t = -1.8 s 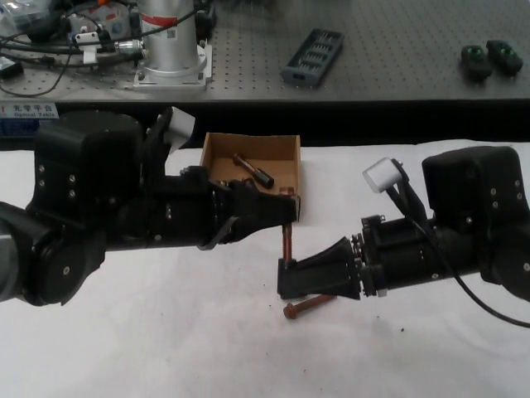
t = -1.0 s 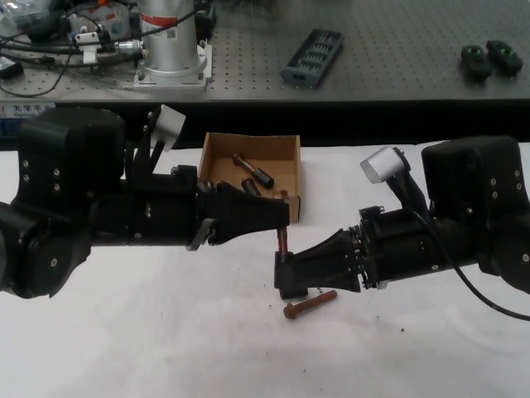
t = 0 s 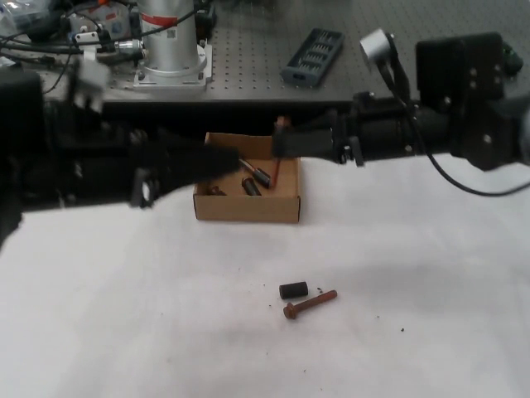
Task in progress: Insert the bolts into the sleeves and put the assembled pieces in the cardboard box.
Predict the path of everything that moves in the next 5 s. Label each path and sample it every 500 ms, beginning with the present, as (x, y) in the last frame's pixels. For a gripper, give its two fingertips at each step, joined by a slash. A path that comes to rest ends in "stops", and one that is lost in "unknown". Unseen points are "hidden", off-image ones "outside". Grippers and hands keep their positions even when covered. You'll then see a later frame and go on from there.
rusty bolt: (278, 152) (262, 136) (264, 154) (234, 183) (226, 189) stops
black sleeve: (280, 138) (265, 127) (265, 142) (233, 180) (225, 188) stops
rusty bolt: (309, 304) (309, 304) (309, 304) (309, 304) (309, 304) (309, 304) (309, 304) (309, 304) hidden (301, 291) (301, 292)
black sleeve: (293, 290) (293, 290) (293, 290) (293, 290) (293, 290) (293, 290) (293, 290) (293, 290) hidden (291, 278) (291, 277)
robot's left gripper: (223, 169)/(234, 161) (208, 161)/(211, 158) (209, 165)/(210, 164) (209, 165)/(210, 164) (201, 157)/(202, 156) (158, 120)/(159, 120) (129, 158)/(131, 158) (125, 156)/(127, 155) stops
robot's right gripper: (277, 142)/(280, 144) (263, 131)/(266, 134) (263, 143)/(273, 149) (282, 152)/(301, 164) (307, 230)/(331, 240) (300, 263)/(323, 272) (306, 264)/(323, 274) (300, 321)/(318, 331) (278, 304)/(294, 316) (294, 280)/(309, 293) (293, 278)/(307, 291)

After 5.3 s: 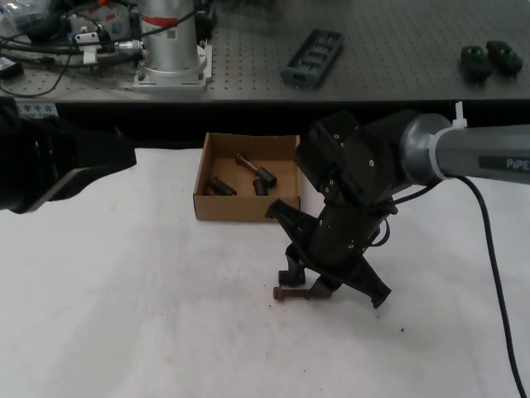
rusty bolt: (301, 294) (301, 293) (301, 293) (301, 293) (301, 293) (301, 293) (303, 292) (296, 297) (269, 313) (241, 328) (241, 328)
black sleeve: (291, 277) (291, 277) (291, 277) (291, 277) (291, 277) (291, 275) (289, 271) hidden hidden (296, 251) (296, 251)
robot's left gripper: (125, 156)/(127, 155) (125, 156)/(127, 155) (125, 156)/(127, 155) (125, 156)/(127, 155) (125, 156)/(127, 156) (125, 156)/(127, 156) (133, 161)/(134, 161) (125, 157)/(126, 157) (111, 140)/(112, 140) (99, 169)/(100, 169) (211, 272)/(233, 273)
robot's right gripper: (293, 281)/(307, 294) (292, 282)/(307, 295) (299, 273)/(318, 280) (310, 274)/(319, 260) (310, 295)/(315, 281) (303, 295)/(304, 280) (299, 300)/(301, 286) (292, 290)/(297, 292) (215, 319)/(245, 341) (306, 210)/(328, 225) (405, 157)/(428, 161)

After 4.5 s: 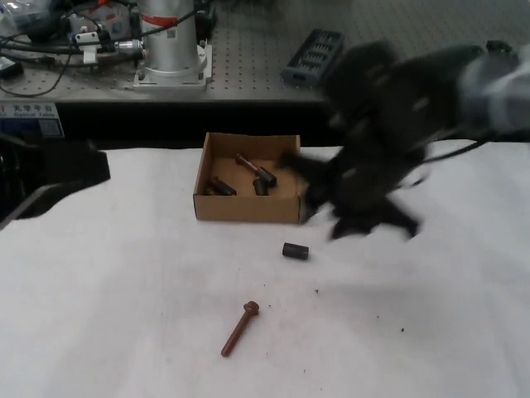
rusty bolt: (241, 328) (241, 328) (241, 328) (241, 328) (239, 328) (237, 327) (249, 296) (190, 129) (165, 105) (152, 124) (151, 128)
robot's left gripper: (99, 169)/(100, 169) (211, 272)/(233, 273) (232, 316)/(255, 322) (242, 327)/(264, 336) (230, 319)/(252, 329) (231, 326)/(250, 335) (248, 311)/(255, 314) (203, 127)/(210, 125) (155, 67)/(162, 64) (149, 128)/(155, 126) (149, 127)/(155, 125)
robot's right gripper: (306, 210)/(328, 225) (405, 157)/(428, 161) (445, 251)/(467, 253) (442, 260)/(463, 262) (439, 259)/(460, 262) (436, 259)/(457, 262) (430, 277)/(449, 275) (361, 236)/(376, 227) (317, 219)/(330, 215) (294, 244)/(305, 235) (305, 269)/(313, 257)

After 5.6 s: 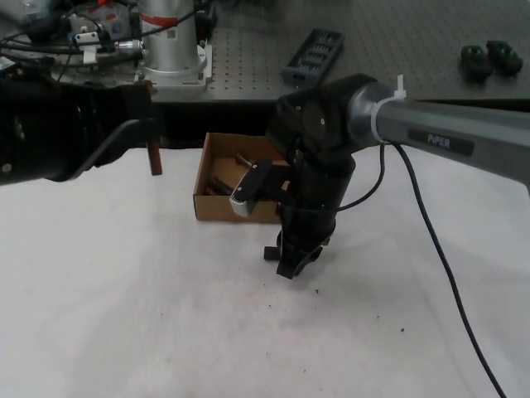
rusty bolt: (152, 128) (152, 128) (153, 128) (153, 126) (152, 124) (152, 124) (156, 80) (260, 142) (309, 187) (273, 172) (281, 164)
black sleeve: (277, 254) hidden hidden hidden hidden hidden (308, 258) (340, 251) (331, 249) (324, 226) (314, 221)
robot's left gripper: (149, 128)/(156, 125) (149, 128)/(156, 125) (151, 128)/(157, 125) (151, 128)/(157, 125) (150, 123)/(157, 120) (150, 123)/(157, 120) (156, 85)/(163, 83) (265, 146)/(268, 143) (310, 191)/(313, 187) (279, 176)/(282, 174) (287, 174)/(289, 173)
robot's right gripper: (290, 269)/(297, 256) (274, 268)/(281, 250) (262, 263)/(268, 247) (252, 269)/(258, 254) (257, 273)/(263, 258) (268, 270)/(271, 264) (309, 269)/(314, 265) (337, 257)/(342, 255) (328, 254)/(332, 252) (321, 233)/(324, 231) (310, 219)/(312, 218)

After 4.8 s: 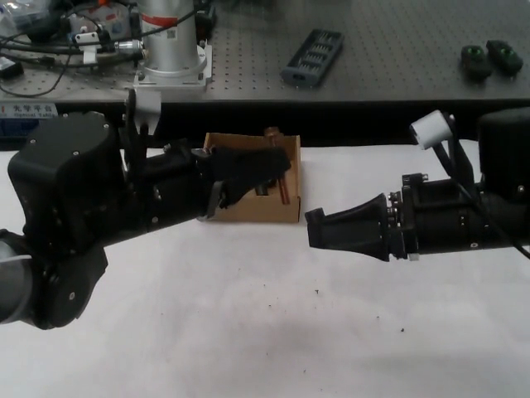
black sleeve: (317, 224) (309, 217) (283, 239) (290, 224) (293, 215) (293, 214) (292, 216) (292, 223) (292, 224) (294, 224) (293, 218)
robot's right gripper: (313, 230)/(315, 228) (303, 226)/(304, 225) (281, 244)/(283, 243) (289, 233)/(291, 232) (289, 223)/(291, 222) (288, 221)/(290, 219) (287, 233)/(289, 232) (287, 231)/(290, 231) (289, 231)/(291, 230) (289, 232)/(291, 231) (288, 223)/(290, 222)

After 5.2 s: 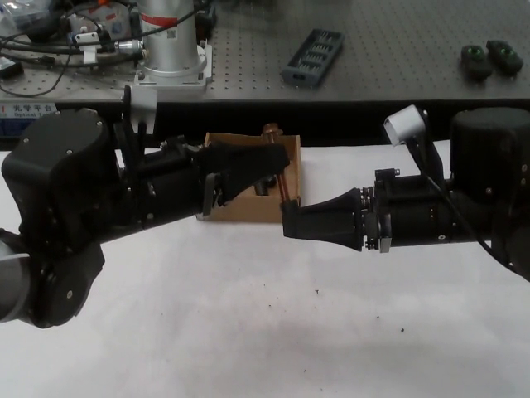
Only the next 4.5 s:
rusty bolt: (278, 163) (283, 168) (286, 166) (286, 160) (287, 151) (286, 143) (277, 147) (263, 154) (271, 184) (284, 212)
black sleeve: (292, 216) (292, 213) (294, 209) (297, 201) (298, 190) (295, 185) (287, 190) (276, 198) (276, 199) (280, 198)
robot's left gripper: (283, 168)/(286, 166) (288, 178)/(291, 175) (292, 176)/(294, 174) (292, 183)/(298, 184) (271, 168)/(279, 171) (262, 162)/(268, 162) (253, 160)/(254, 160) (260, 171)/(260, 171) (270, 151)/(271, 151) (257, 165)/(258, 165)
robot's right gripper: (288, 222)/(289, 221) (287, 221)/(288, 220) (291, 210)/(292, 210) (295, 201)/(296, 202) (294, 195)/(295, 195) (290, 189)/(291, 189) (281, 196)/(282, 196) (271, 203)/(271, 203) stops

